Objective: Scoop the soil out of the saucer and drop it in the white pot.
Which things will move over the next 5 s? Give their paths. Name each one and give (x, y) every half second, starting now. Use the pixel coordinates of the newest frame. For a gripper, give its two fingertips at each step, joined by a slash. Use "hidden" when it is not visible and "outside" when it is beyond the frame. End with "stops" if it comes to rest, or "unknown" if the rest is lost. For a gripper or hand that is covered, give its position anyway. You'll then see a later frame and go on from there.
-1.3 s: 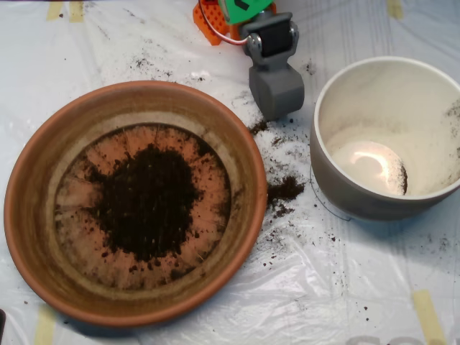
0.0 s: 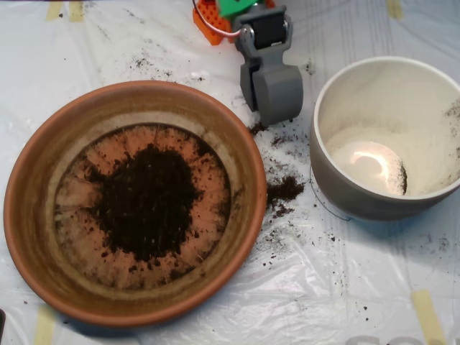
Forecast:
gripper: (280, 111)/(272, 111) (266, 90)/(259, 95) (222, 107)/(221, 106) (206, 135)/(210, 118) (182, 168)/(195, 131) (175, 187)/(189, 137) (177, 195)/(187, 140) (164, 210)/(172, 175) (157, 215)/(158, 212) (172, 201)/(172, 200) (217, 161)/(216, 160)

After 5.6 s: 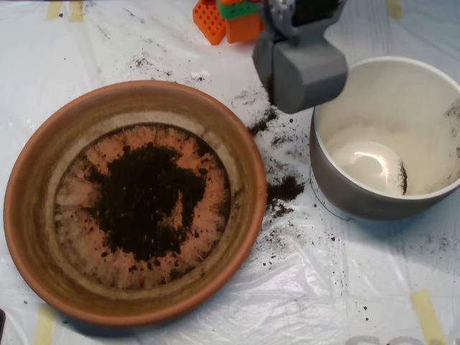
gripper: (313, 107)/(312, 107) (404, 108)/(402, 108) (410, 105)/(355, 95) (407, 105)/(353, 94) (294, 116)/(266, 98) (173, 157)/(183, 124) (155, 179)/(173, 125) (151, 189)/(165, 127) (152, 201)/(159, 154) (152, 193)/(154, 182) (162, 179)/(162, 179)

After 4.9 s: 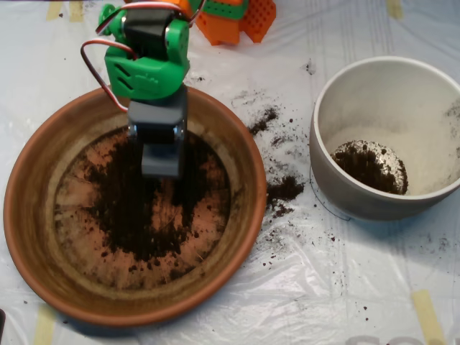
gripper: (161, 181)/(161, 181) (175, 162)/(175, 162) (250, 123)/(250, 123) (368, 92)/(368, 92) (409, 108)/(385, 105) (412, 100)/(352, 94) (365, 109)/(316, 94) (201, 135)/(200, 105) (140, 157)/(160, 109) (142, 177)/(161, 113) (130, 200)/(141, 162)

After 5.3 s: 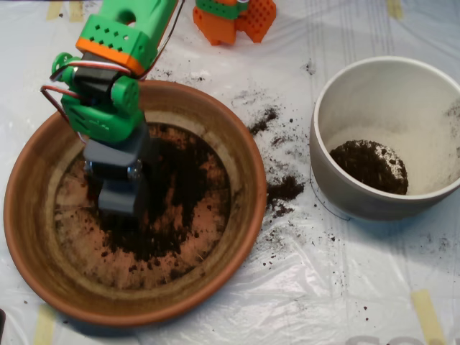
gripper: (124, 207)/(128, 195) (136, 194)/(136, 194) (191, 161)/(191, 161) (260, 119)/(259, 118) (365, 105)/(364, 105) (412, 91)/(373, 87) (409, 86)/(339, 78) (384, 95)/(325, 81) (206, 129)/(203, 99) (114, 166)/(144, 124) (118, 185)/(145, 135)

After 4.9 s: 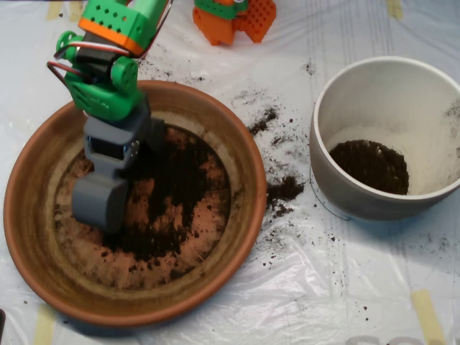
gripper: (122, 181)/(149, 129) (99, 196)/(111, 177) (116, 185)/(117, 183) (175, 147)/(175, 145) (288, 110)/(286, 109) (401, 92)/(397, 92) (403, 94)/(344, 86) (400, 96)/(338, 85) (269, 123)/(251, 98) (186, 157)/(185, 113) (185, 182)/(175, 141)

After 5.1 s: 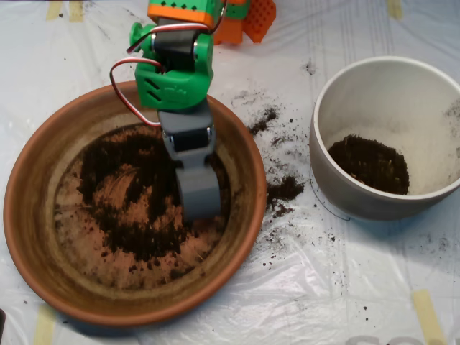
gripper: (187, 184)/(174, 143) (190, 177)/(180, 138) (189, 178)/(184, 150) (184, 169)/(184, 169) (218, 146)/(218, 146) (286, 107)/(285, 107) (389, 87)/(389, 87) (402, 90)/(338, 80) (383, 99)/(328, 85) (240, 132)/(220, 99) (172, 154)/(172, 94)

